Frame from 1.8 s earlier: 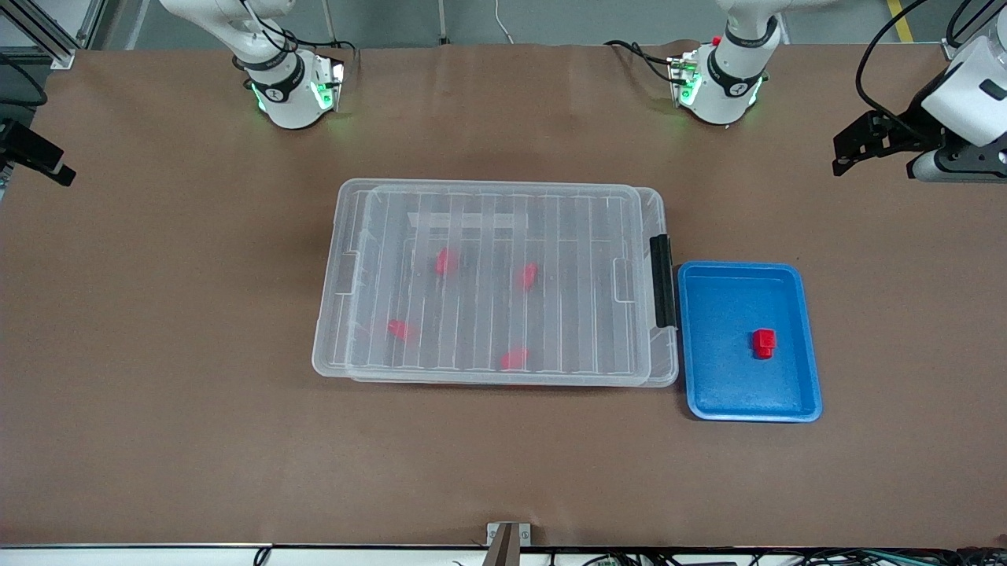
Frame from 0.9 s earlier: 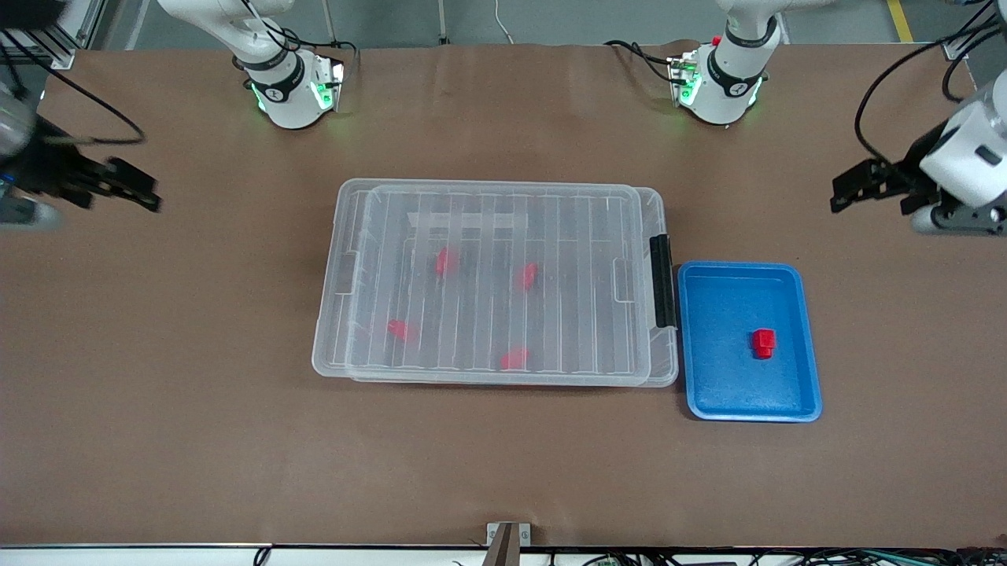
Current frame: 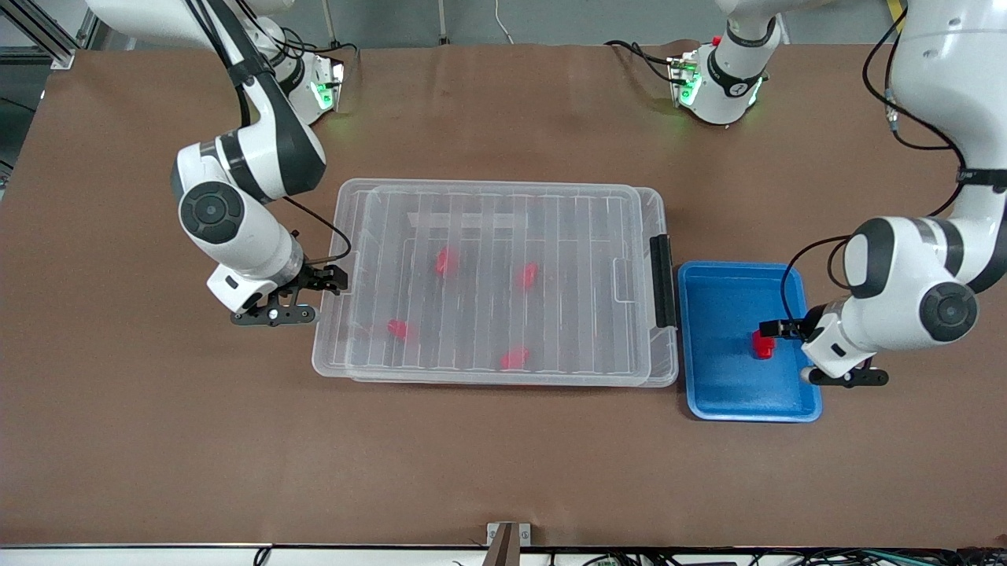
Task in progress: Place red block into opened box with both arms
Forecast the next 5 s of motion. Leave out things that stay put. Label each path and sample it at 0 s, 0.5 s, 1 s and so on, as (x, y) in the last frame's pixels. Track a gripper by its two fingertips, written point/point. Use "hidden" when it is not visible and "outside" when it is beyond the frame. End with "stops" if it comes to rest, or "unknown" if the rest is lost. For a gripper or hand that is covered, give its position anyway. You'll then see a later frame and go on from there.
clear plastic box lid: (485, 281) (485, 281) (465, 281) (436, 281) (413, 280) (399, 280) stops
red block: (765, 343) (765, 343) (769, 346) (780, 335) (707, 297) hidden hidden hidden hidden (596, 291) (596, 291)
robot's left gripper: (766, 332)/(811, 332) (755, 341)/(787, 341) (757, 341)/(772, 341) (773, 334)/(790, 334) (698, 283)/(717, 281) (604, 276)/(621, 273) (587, 281)/(603, 280) (581, 283)/(597, 283) (580, 288)/(606, 287) (597, 291)/(606, 290) (651, 296)/(658, 295)
robot's right gripper: (287, 292)/(335, 290) (287, 295)/(335, 292) (271, 297)/(321, 295) (234, 296)/(284, 295) (212, 296)/(263, 293) (188, 295)/(240, 292) (147, 278)/(204, 280) (43, 199)/(104, 210) (19, 195)/(69, 199) (124, 249)/(127, 248) (197, 266)/(198, 266)

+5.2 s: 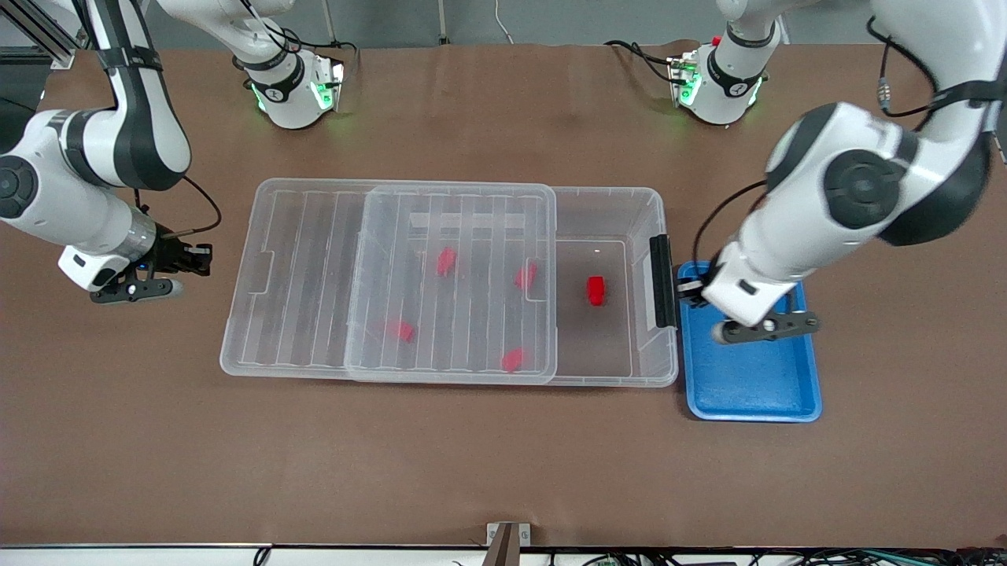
clear plastic box lid: (395, 280) (395, 280) (413, 280) (444, 280) (471, 281) (483, 281) stops
robot's left gripper: (693, 302)/(700, 301) (799, 282)/(818, 282) (847, 259)/(911, 263) (891, 209)/(969, 208) (870, 170)/(940, 171) (840, 161)/(909, 162) (850, 164)/(919, 163) (850, 169)/(919, 168) stops
robot's right gripper: (205, 271)/(206, 271) (231, 280)/(232, 280) (254, 280)/(254, 280) (285, 284)/(286, 284) (313, 288)/(313, 288) (326, 291)/(327, 291) (321, 289)/(322, 289) (209, 266)/(228, 266) (60, 187)/(113, 194) (5, 178)/(66, 187) (2, 180)/(66, 188)

